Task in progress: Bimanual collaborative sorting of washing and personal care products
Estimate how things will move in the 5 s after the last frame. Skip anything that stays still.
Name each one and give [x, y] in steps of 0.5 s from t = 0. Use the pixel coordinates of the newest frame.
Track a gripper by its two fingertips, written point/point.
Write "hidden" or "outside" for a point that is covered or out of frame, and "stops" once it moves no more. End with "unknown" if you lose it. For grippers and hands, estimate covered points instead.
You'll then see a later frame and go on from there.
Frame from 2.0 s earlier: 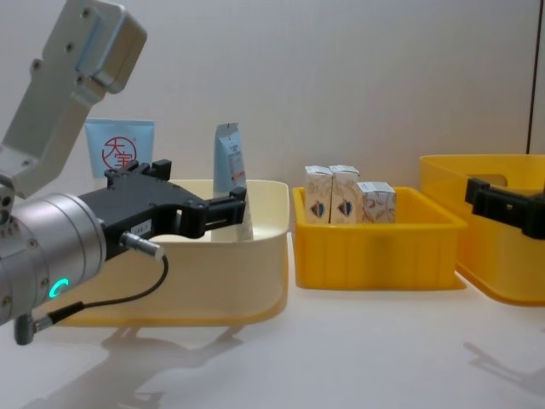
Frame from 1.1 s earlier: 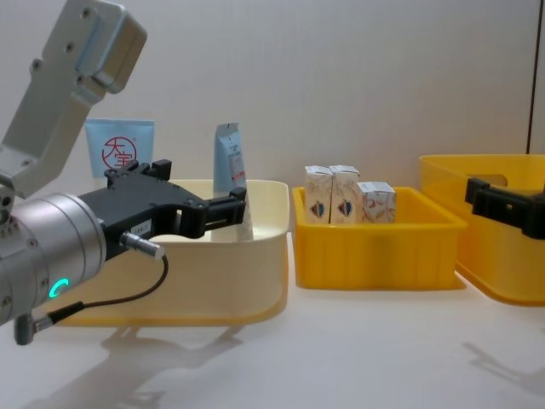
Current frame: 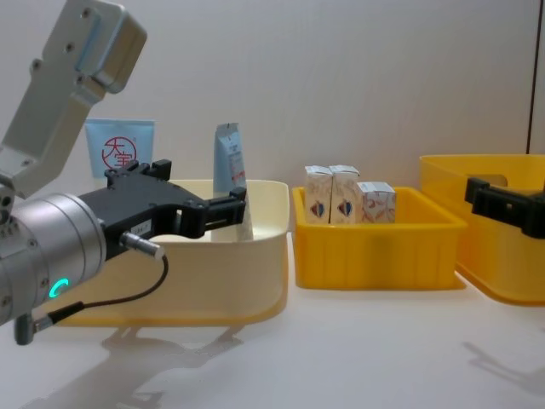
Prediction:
white patterned soap box: [376, 228] [376, 228] [376, 228] [376, 228] [376, 228] [376, 228] [376, 228] [376, 228] [376, 228] [376, 227] [375, 216]
right gripper: [469, 193]/[543, 179] [406, 169]/[484, 153] [326, 155]/[399, 147] [324, 149]/[396, 146] [330, 144]/[404, 149] [329, 160]/[400, 168] [339, 179]/[411, 181] [341, 190]/[410, 191] [343, 200]/[409, 200] [351, 199]/[400, 199] [353, 188]/[398, 188]

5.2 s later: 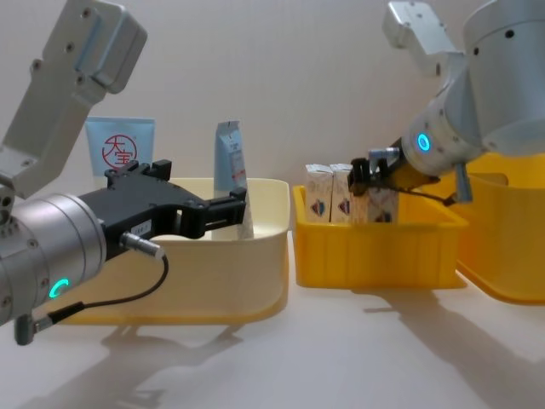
white patterned soap box: [375, 210] [418, 150] [462, 89] [497, 41] hidden hidden hidden hidden hidden hidden hidden
left gripper: [165, 169]/[242, 204] [165, 169]/[242, 204] [165, 169]/[242, 204] [165, 168]/[242, 204] [166, 166]/[243, 201] [167, 164]/[243, 198] [178, 149]/[253, 177] [202, 130]/[273, 148] [209, 139]/[277, 153] [202, 149]/[268, 165] [205, 151]/[264, 165]
right gripper: [353, 183]/[398, 183] [398, 119]/[443, 119] [443, 54]/[488, 54] [481, 5]/[525, 5] [495, 16]/[533, 17] [509, 28]/[540, 29] [517, 35]/[543, 36] stops

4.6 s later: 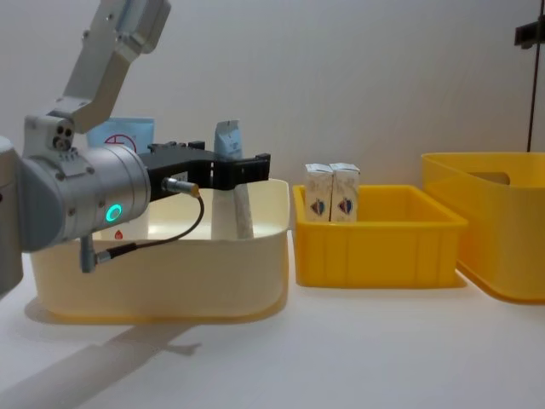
blue and white cleanser tube: [232, 210] [232, 210] [233, 209] [237, 208] [237, 196] [240, 135] [244, 75] [242, 28] [228, 32] [209, 47] [201, 51]
left gripper: [200, 151]/[267, 167] [206, 151]/[263, 165] [214, 153]/[257, 163] [228, 156]/[244, 161] [228, 143]/[244, 148] [229, 80]/[245, 84] [229, 17]/[245, 20] [222, 0]/[238, 0] [206, 0]/[222, 0] [187, 0]/[204, 2] [180, 0]/[197, 2]
right gripper: [519, 36]/[543, 37] [519, 36]/[543, 37] [519, 36]/[543, 37] [519, 36]/[543, 37] [518, 36]/[543, 37] [518, 36]/[543, 37] [517, 36]/[543, 37] [489, 32]/[543, 33] [456, 38]/[519, 34] [420, 41]/[479, 36] [380, 45]/[434, 40]

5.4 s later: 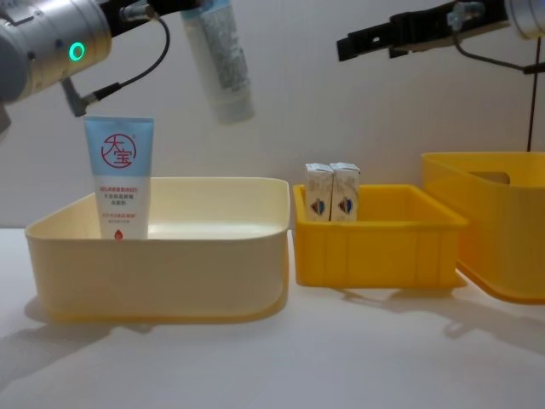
blue and white cleanser tube: [214, 35] [240, 29] [245, 38] [247, 44] [248, 47] [250, 49] [250, 51] [254, 49] [261, 42] [265, 39] [267, 38]
left gripper: [192, 0]/[209, 0] [221, 0]/[237, 0] [227, 0]/[244, 0] [230, 0]/[246, 0] [231, 0]/[248, 0] [232, 0]/[248, 0] [232, 0]/[248, 0] [233, 0]/[249, 0] [238, 0]/[254, 0] [243, 0]/[259, 0] [246, 0]/[262, 0]
right gripper: [341, 50]/[392, 49] [295, 65]/[341, 56] [279, 67]/[324, 43] [275, 62]/[320, 29] [269, 64]/[314, 34] [270, 66]/[314, 41] [263, 72]/[308, 44] [253, 80]/[298, 52] [241, 89]/[284, 62] [231, 96]/[273, 69] [224, 99]/[265, 72]

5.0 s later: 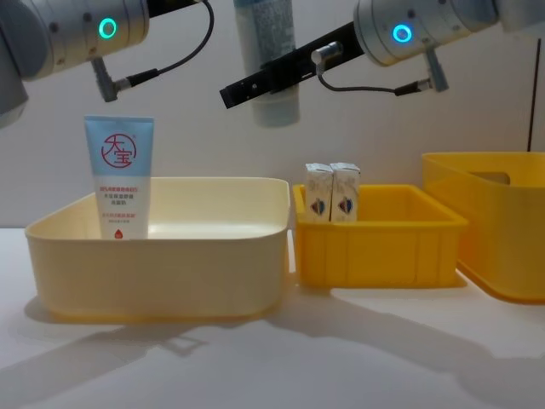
blue and white cleanser tube: [267, 38] [264, 40] [262, 41] [262, 42] [262, 41] [262, 41] [309, 23] [381, 10] [462, 4] [479, 67] [496, 130]
left gripper: [246, 0]/[262, 0] [246, 0]/[262, 0] [245, 0]/[261, 0] [239, 0]/[265, 0] [229, 0]/[273, 0] [219, 0]/[280, 0] stops
right gripper: [224, 99]/[265, 72] [223, 98]/[254, 77] [225, 96]/[246, 82] [227, 95]/[245, 82] [227, 94]/[245, 82] [228, 94]/[246, 82] [274, 74]/[294, 63] [347, 58]/[372, 48] [429, 47]/[461, 38] outside outside

